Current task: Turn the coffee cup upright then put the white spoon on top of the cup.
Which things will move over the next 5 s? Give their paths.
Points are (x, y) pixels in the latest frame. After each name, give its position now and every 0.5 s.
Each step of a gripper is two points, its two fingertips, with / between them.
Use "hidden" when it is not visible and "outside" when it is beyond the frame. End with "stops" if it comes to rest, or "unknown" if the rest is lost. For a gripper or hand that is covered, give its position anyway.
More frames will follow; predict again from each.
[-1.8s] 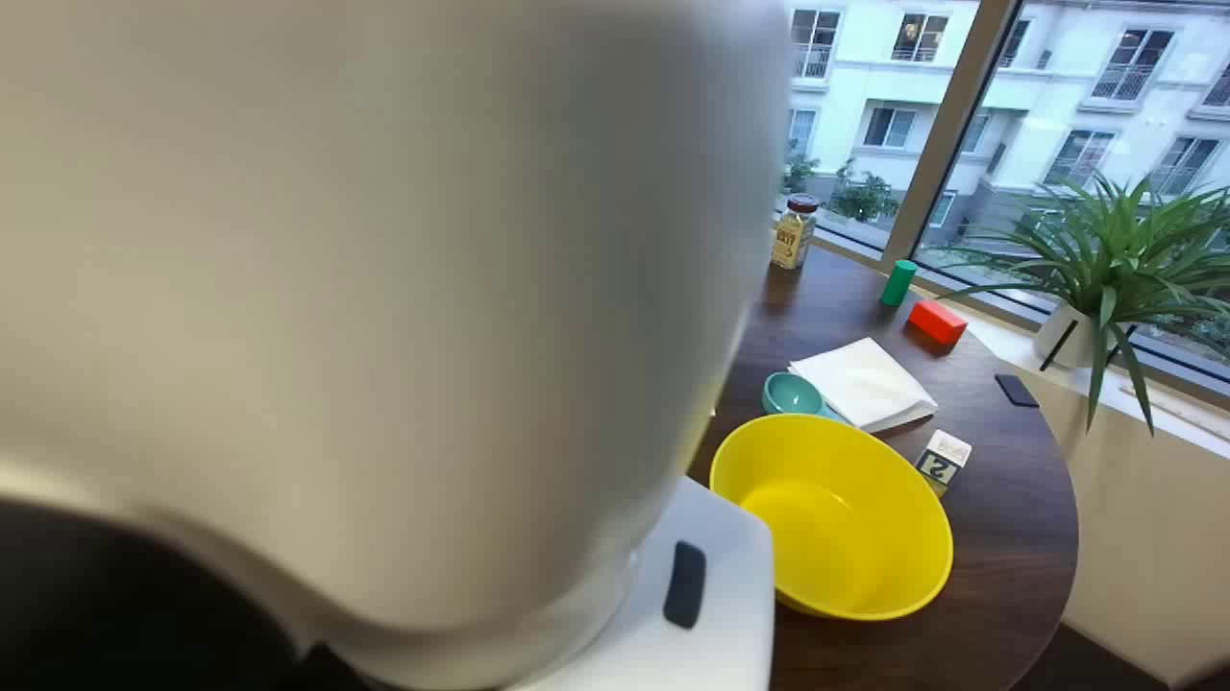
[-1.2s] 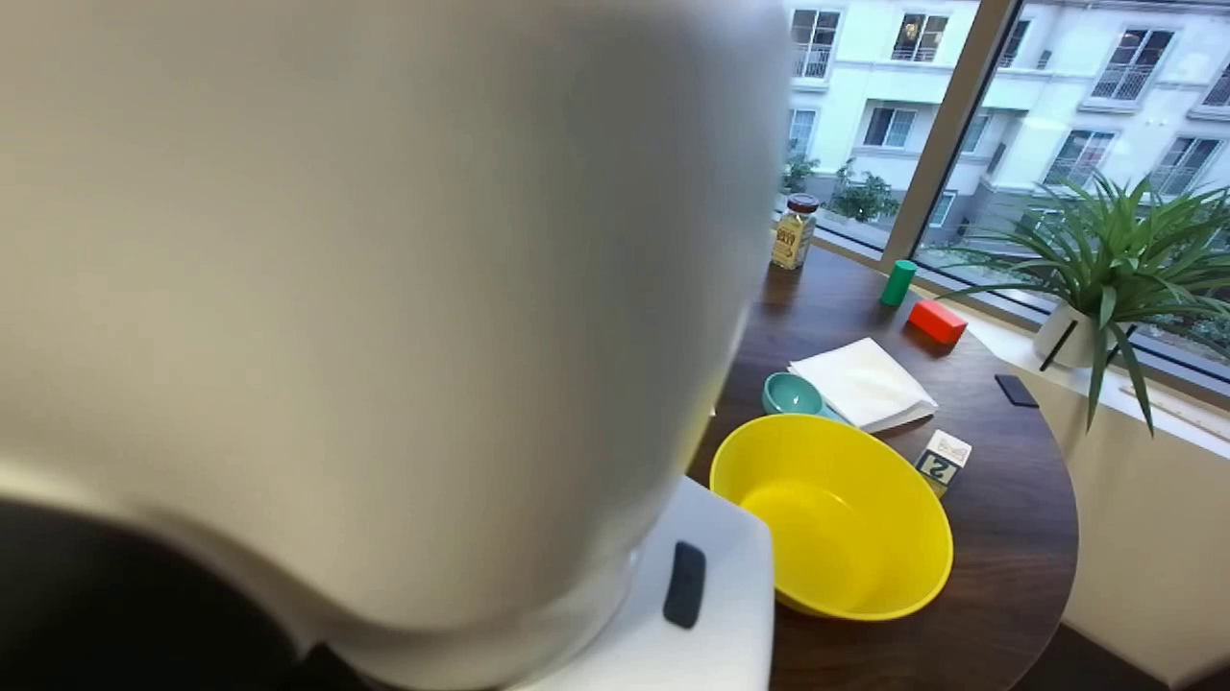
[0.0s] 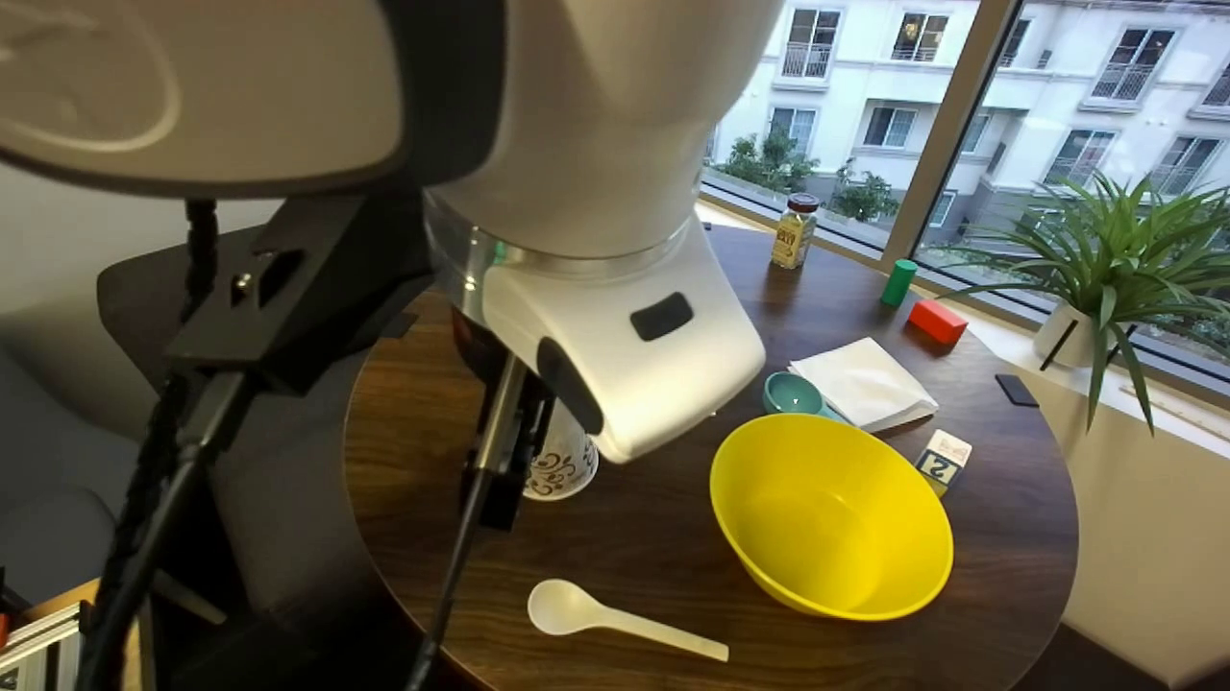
patterned paper coffee cup: (550, 428) (550, 428) (550, 428) (550, 428) (550, 425) (551, 419) (553, 414) (553, 408) (553, 402) (569, 416) (576, 424)
gripper: (501, 499)/(533, 381) (517, 458)/(560, 364) (547, 437)/(589, 358) (551, 427)/(590, 356) (551, 426)/(584, 368) (554, 419)/(579, 373) (560, 413)/(581, 373) (545, 387)/(565, 350) (544, 371)/(561, 340) (555, 382)/(569, 353) (557, 387)/(571, 359)

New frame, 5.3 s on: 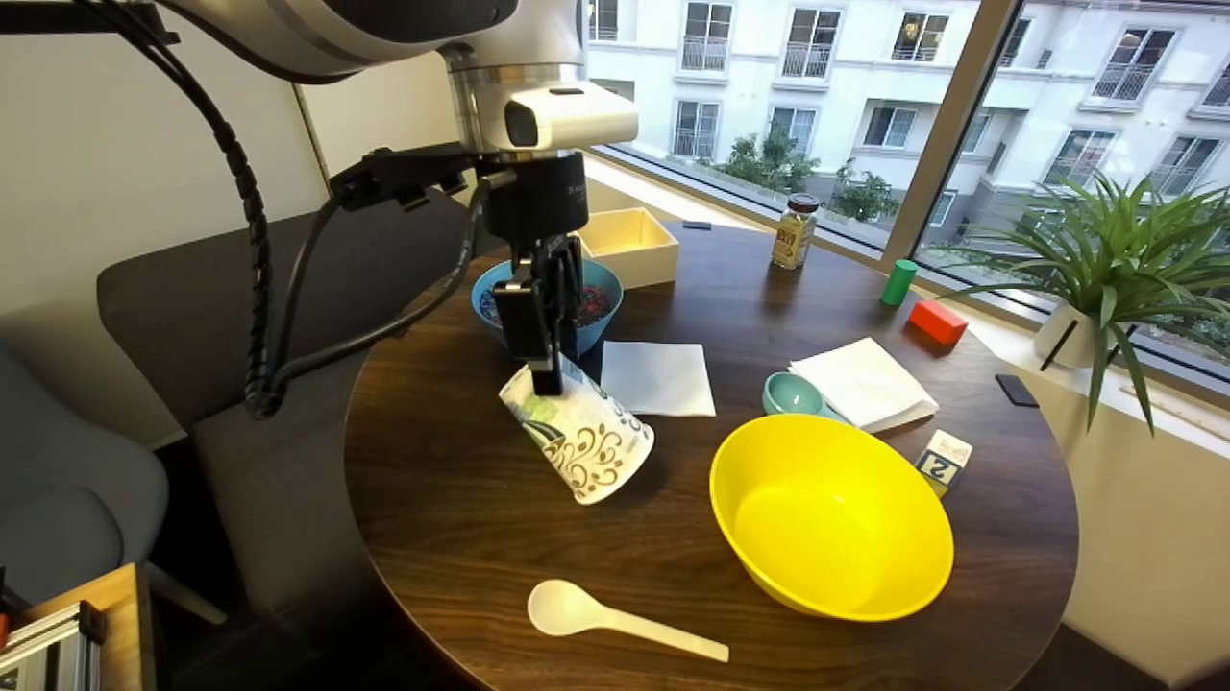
patterned paper coffee cup: (577, 428) (542, 453) (543, 456) (547, 449) (543, 454) (543, 453) (541, 449) (535, 445) (530, 430) (531, 421) (555, 419)
gripper: (554, 393)/(568, 364) (553, 406)/(577, 357) (564, 415)/(589, 363) (573, 444)/(602, 379) (567, 493)/(607, 406) (557, 519)/(608, 427) (546, 530)/(601, 444) (539, 515)/(573, 466) (561, 481)/(564, 477) (569, 460)/(571, 456) (594, 432)/(596, 428)

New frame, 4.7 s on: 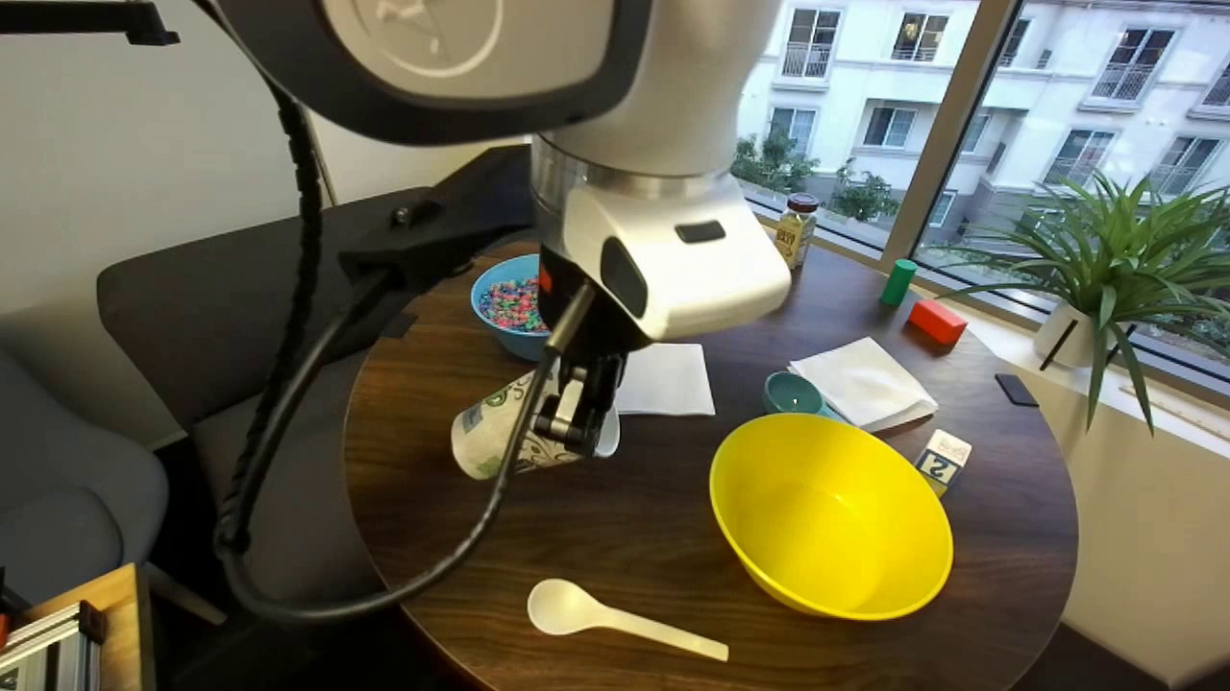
patterned paper coffee cup: (532, 422) (574, 416) (591, 393) (595, 383) (590, 389) (582, 397) (575, 405) (575, 405) (575, 405) (575, 405) hidden
gripper: (581, 454)/(583, 451) (616, 407)/(617, 404) (622, 376)/(622, 373) (613, 373)/(614, 370) (621, 374)/(622, 371) (615, 385)/(616, 382) (609, 401)/(615, 368) (600, 419)/(616, 343) (603, 453)/(620, 357) (553, 573)/(599, 450) (560, 654)/(599, 517)

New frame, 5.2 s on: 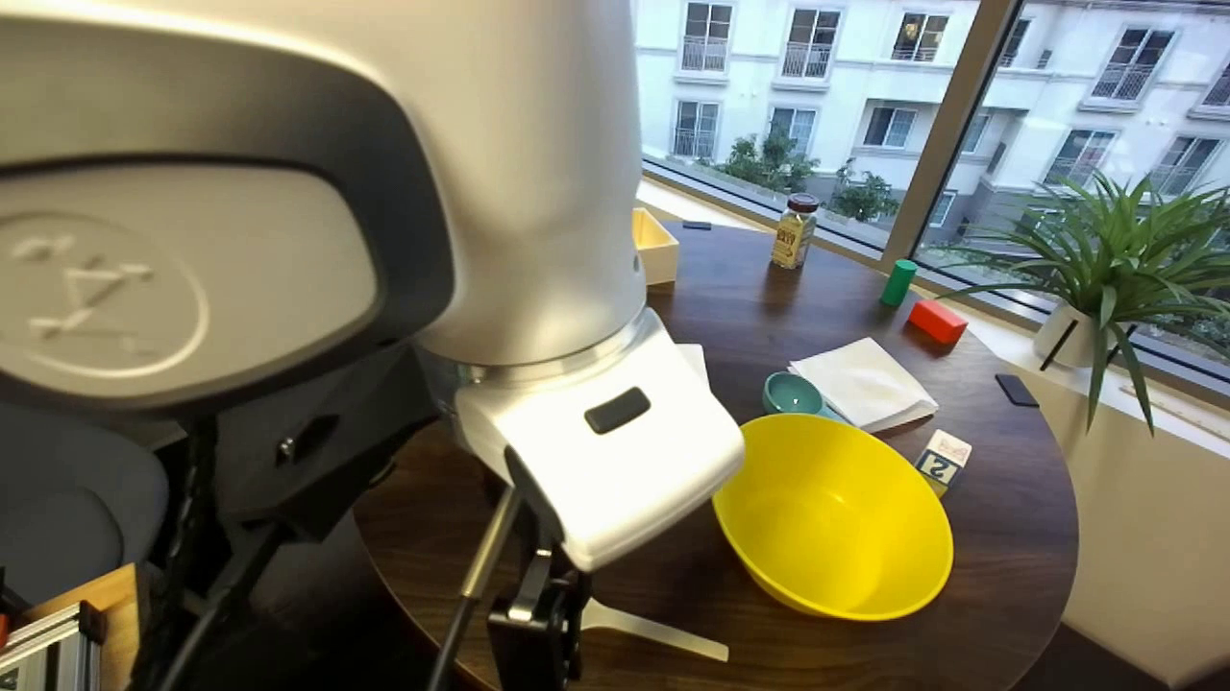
white plastic spoon: (619, 622) (619, 622) (619, 622) (619, 618) (621, 596) (621, 544) (591, 465) (576, 390) (581, 364) (586, 340) (578, 349)
gripper: (568, 666)/(599, 531) (601, 671)/(620, 544) (609, 661)/(627, 543) (615, 643)/(626, 577) (619, 613)/(622, 594) (620, 559)/(622, 541) (582, 484)/(585, 466) (580, 398)/(582, 383) (588, 356)/(590, 343) (581, 352)/(584, 340) (574, 362)/(578, 351)

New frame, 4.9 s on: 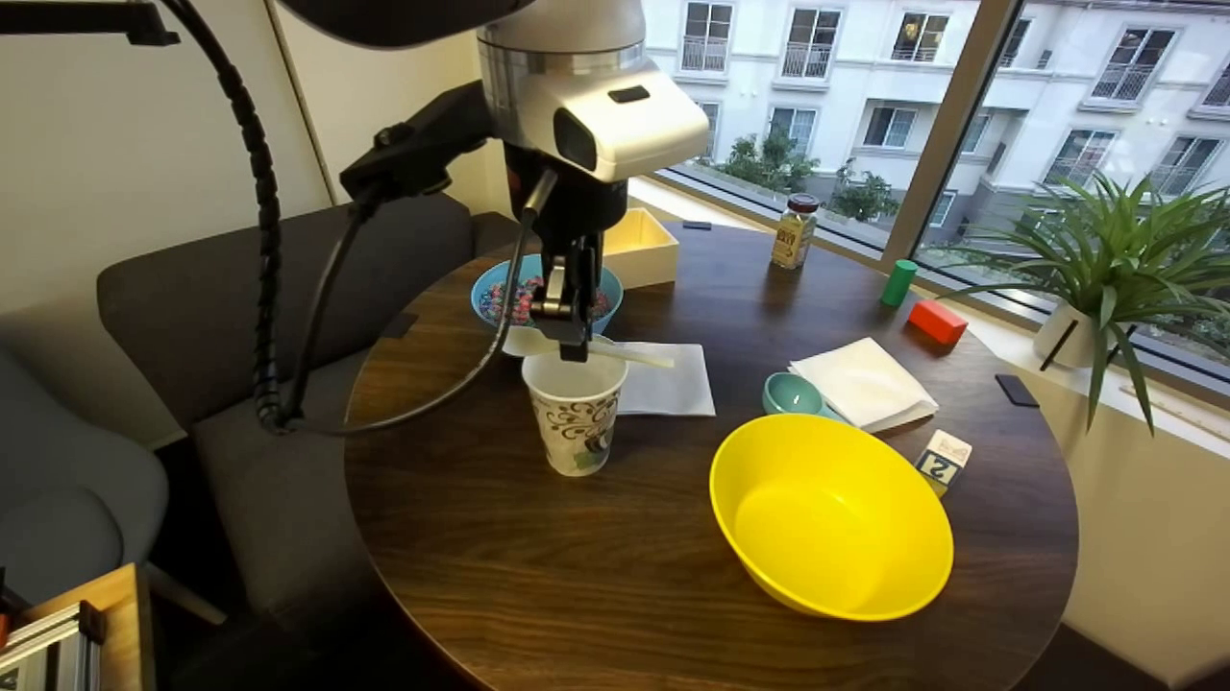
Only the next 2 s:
gripper: (577, 360)/(580, 349) (572, 370)/(576, 359) (570, 380)/(578, 356) (570, 379)/(589, 319) (558, 328)/(584, 263)

